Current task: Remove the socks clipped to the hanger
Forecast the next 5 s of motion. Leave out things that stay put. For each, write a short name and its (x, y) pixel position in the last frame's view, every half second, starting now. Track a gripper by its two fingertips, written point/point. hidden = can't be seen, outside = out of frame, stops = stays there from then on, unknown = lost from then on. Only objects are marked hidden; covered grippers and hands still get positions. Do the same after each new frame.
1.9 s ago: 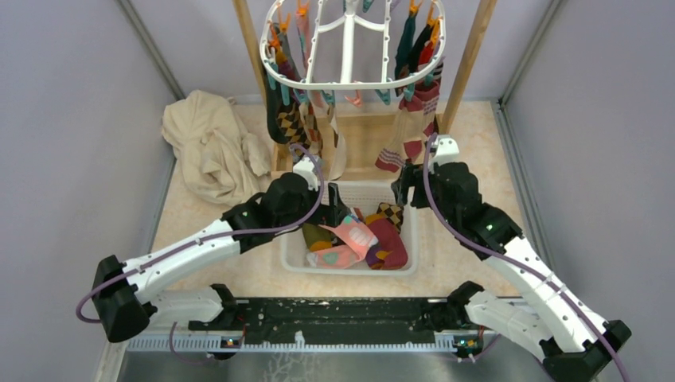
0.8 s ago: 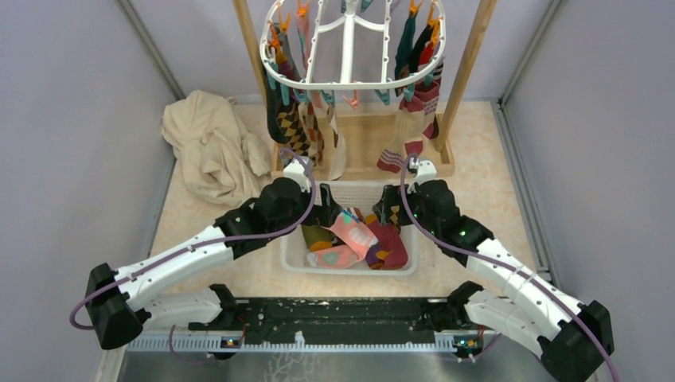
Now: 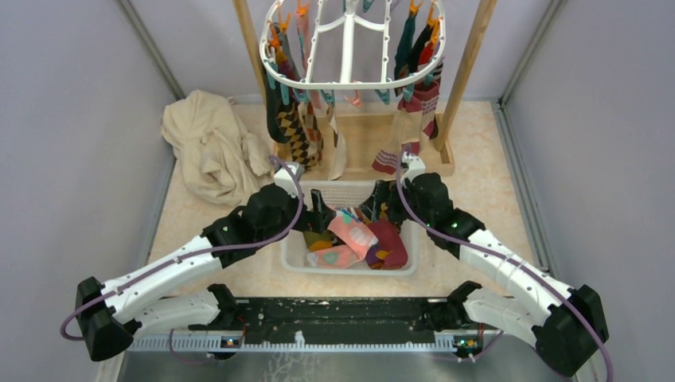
cream and brown sock: (336, 146) (336, 146) (336, 146) (336, 146) (336, 146) (337, 146) (338, 146) (340, 146) (347, 146) (354, 146) (358, 150)
robot's left gripper: (307, 207)/(334, 212) (304, 207)/(331, 213) (296, 201)/(324, 205) (290, 204)/(319, 207) (286, 204)/(315, 206) (286, 204)/(315, 206) (284, 205)/(313, 207) (284, 205)/(314, 207) (285, 205)/(314, 207) (300, 184)/(329, 188) (315, 143)/(347, 144)
robot's right gripper: (360, 206)/(386, 202) (354, 204)/(379, 199) (338, 198)/(362, 189) (323, 173)/(349, 165) (325, 162)/(353, 158) (326, 167)/(353, 162) (326, 166)/(352, 161) (330, 163)/(347, 160) (337, 160)/(339, 160) (349, 157)/(350, 157) (350, 172)/(351, 171)

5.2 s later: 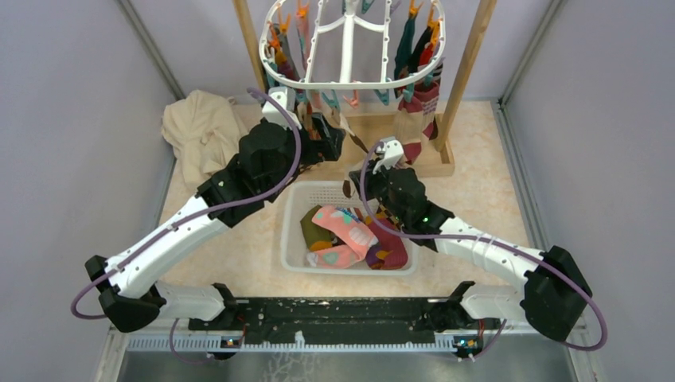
cream and brown sock: (359, 152) (359, 153) (359, 153) (359, 154) (358, 154) (357, 156) (356, 180) (352, 195) (348, 205) (335, 211) (318, 220)
robot's left gripper: (309, 131)/(342, 130) (313, 119)/(343, 114) (322, 109)/(347, 103) (324, 103)/(345, 98) (326, 99)/(345, 93) (326, 93)/(339, 89) (330, 92)/(336, 90) (329, 105)/(345, 102) (326, 130)/(349, 128) (318, 140)/(347, 142) (286, 155)/(317, 157)
robot's right gripper: (351, 172)/(351, 172) (351, 175)/(352, 174) (350, 177)/(351, 177) (351, 177)/(351, 177) (351, 176)/(352, 176) (351, 177)/(352, 176) (351, 177)/(352, 177) (357, 184)/(357, 184) (348, 206)/(349, 206) (331, 206)/(331, 206) (316, 215)/(316, 214)

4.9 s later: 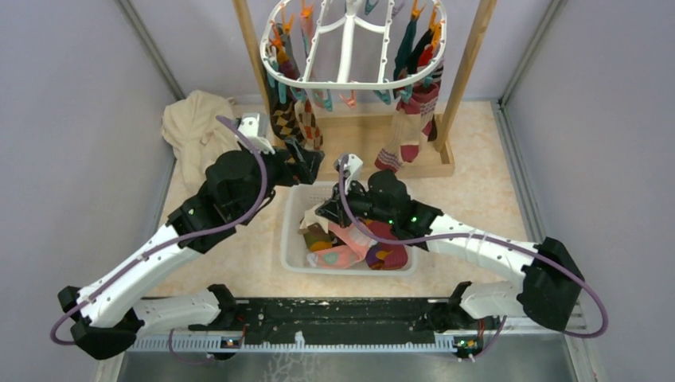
cream and brown sock: (317, 217) (318, 226) stops
robot's left gripper: (291, 151)/(322, 152) (285, 171)/(316, 172) (295, 190)/(325, 192) (304, 222)/(332, 227) (302, 233)/(330, 237) (313, 217)/(344, 224) (307, 225)/(336, 229) (310, 229)/(339, 234) (313, 213)/(342, 220) (297, 206)/(325, 213) (283, 219)/(311, 225)
robot's right gripper: (316, 210)/(316, 210) (331, 248)/(343, 238) (356, 239)/(372, 229) (369, 248)/(384, 242) (365, 247)/(381, 242) (360, 231)/(380, 223) (351, 240)/(370, 231) (352, 244)/(372, 234) (352, 232)/(376, 222) (368, 224)/(393, 213) (380, 234)/(406, 228)

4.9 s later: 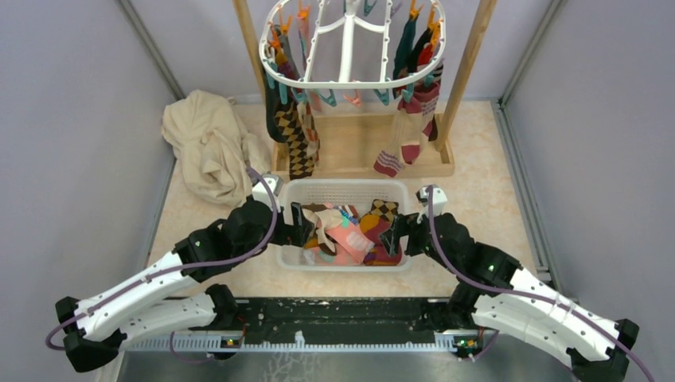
robot's left gripper: (284, 218)/(313, 224) (280, 227)/(308, 233) (282, 235)/(308, 244) (291, 237)/(318, 245) (292, 210)/(320, 209) (280, 145)/(311, 146) (234, 118)/(271, 126) (267, 139)/(304, 150) (285, 167)/(318, 175) (289, 161)/(320, 165) (295, 157)/(325, 159)
robot's right gripper: (380, 234)/(405, 228) (381, 237)/(408, 233) (386, 236)/(414, 236) (362, 229)/(391, 227) (363, 222)/(391, 215) (364, 175)/(395, 165) (366, 131)/(404, 120) (360, 133)/(396, 126) (363, 171)/(394, 163) (359, 179)/(388, 171) (358, 180)/(387, 172)

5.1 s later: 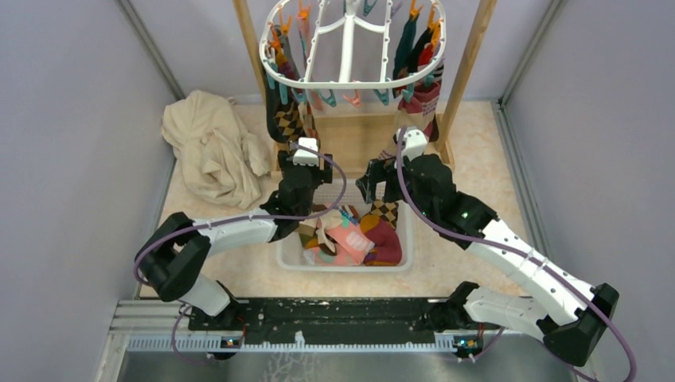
beige and orange argyle sock: (309, 130) (303, 126) (314, 125) (327, 124) (345, 124) (362, 124) (371, 117) (380, 112) (379, 120) (363, 130) (359, 130)
robot's left gripper: (296, 154)/(325, 156) (311, 144)/(311, 145) (319, 150)/(319, 150) (335, 149)/(335, 149) (352, 144)/(352, 144) (371, 139)/(371, 139) (386, 127)/(386, 127) (392, 118)/(392, 118) (382, 133)/(382, 134) (362, 137)/(362, 137) (362, 137)/(362, 137)
robot's right gripper: (358, 180)/(388, 172) (359, 180)/(389, 172) (365, 165)/(396, 156) (379, 146)/(413, 137) (397, 133)/(436, 127) (400, 130)/(441, 125) (402, 125)/(442, 120) (383, 121)/(423, 113) (367, 111)/(405, 99) (353, 115)/(379, 104) (350, 123)/(377, 111)

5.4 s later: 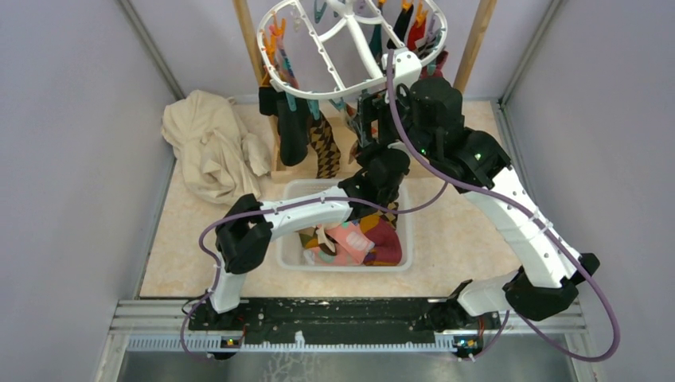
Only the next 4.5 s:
beige and orange argyle sock: (356, 131) (348, 136) (347, 138) (347, 138) (346, 138) (345, 139) (342, 141) stops
robot's right gripper: (352, 120)/(380, 108) (352, 127)/(382, 114) (352, 126)/(383, 114) (352, 127)/(384, 115) (353, 128)/(384, 116) (351, 128)/(382, 116) (345, 120)/(369, 110) (332, 119)/(352, 108) (324, 113)/(343, 102) (320, 110)/(339, 99)

